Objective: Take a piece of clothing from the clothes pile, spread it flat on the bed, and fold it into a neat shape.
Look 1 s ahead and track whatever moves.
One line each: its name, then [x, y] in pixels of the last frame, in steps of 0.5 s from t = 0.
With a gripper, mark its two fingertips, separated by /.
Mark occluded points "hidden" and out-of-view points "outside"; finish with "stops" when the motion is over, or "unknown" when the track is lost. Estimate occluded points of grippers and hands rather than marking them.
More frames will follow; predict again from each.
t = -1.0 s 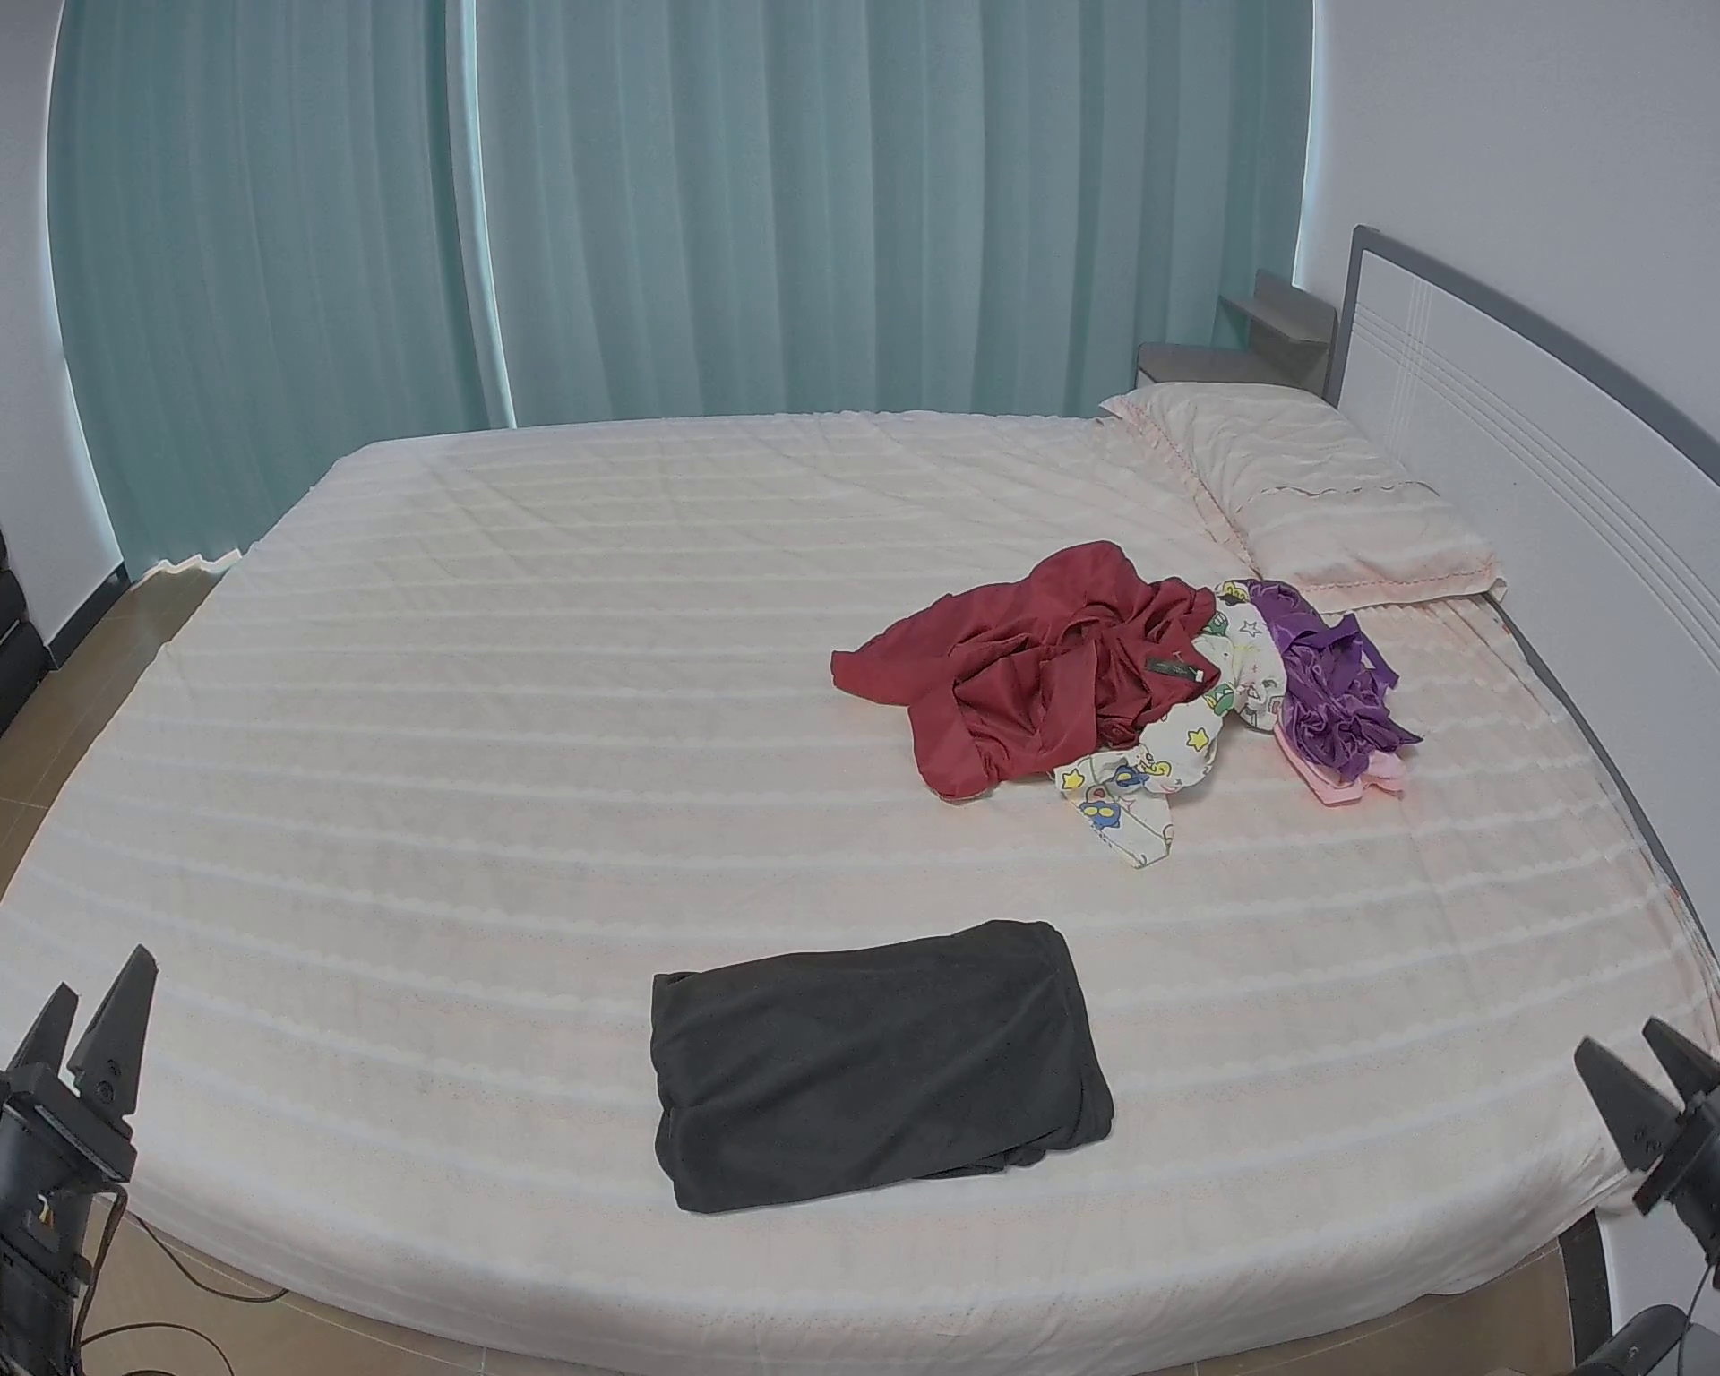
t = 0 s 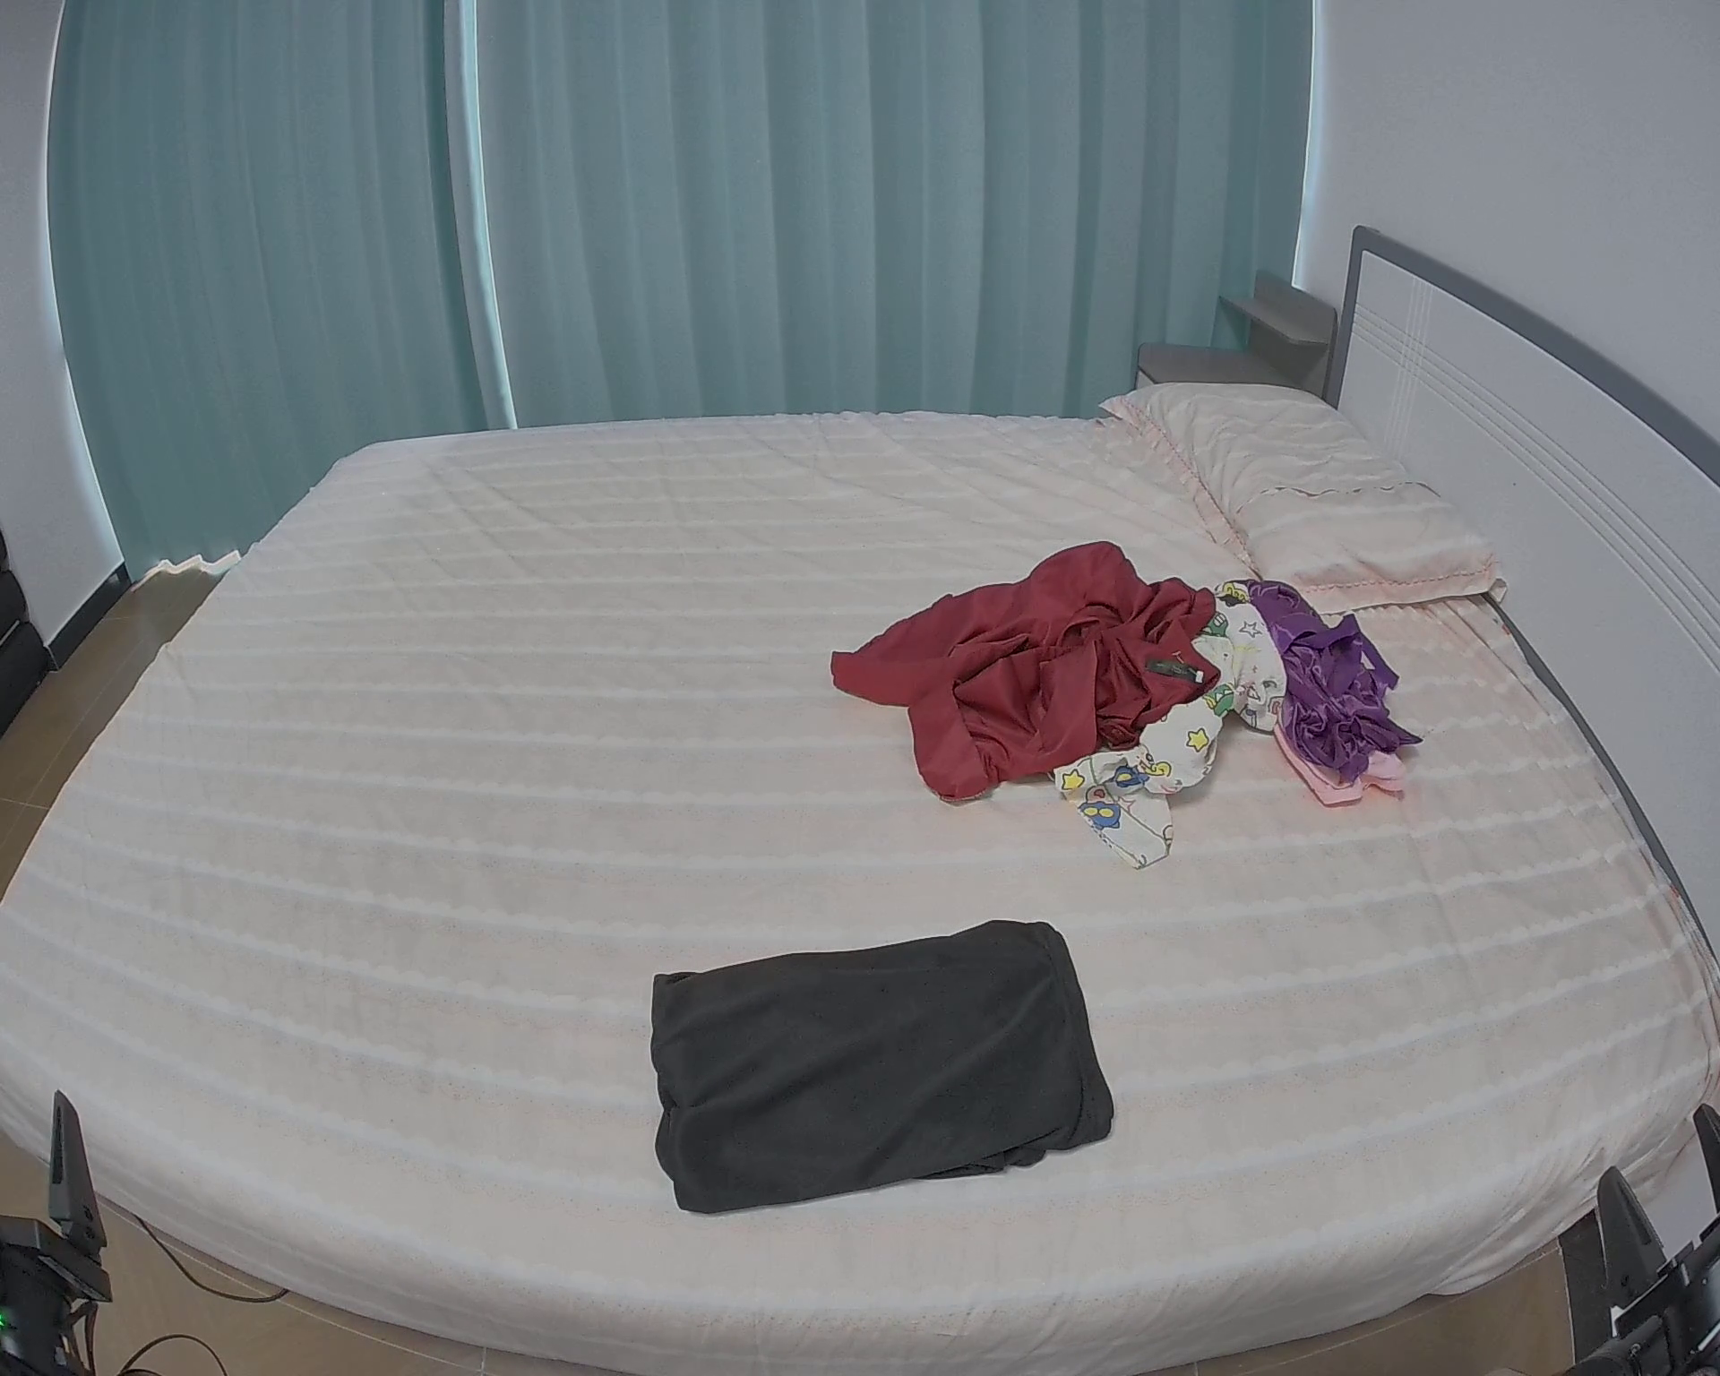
robot's left gripper: outside/[62, 1097] outside/[108, 1143] [84, 1148]/[207, 1215]

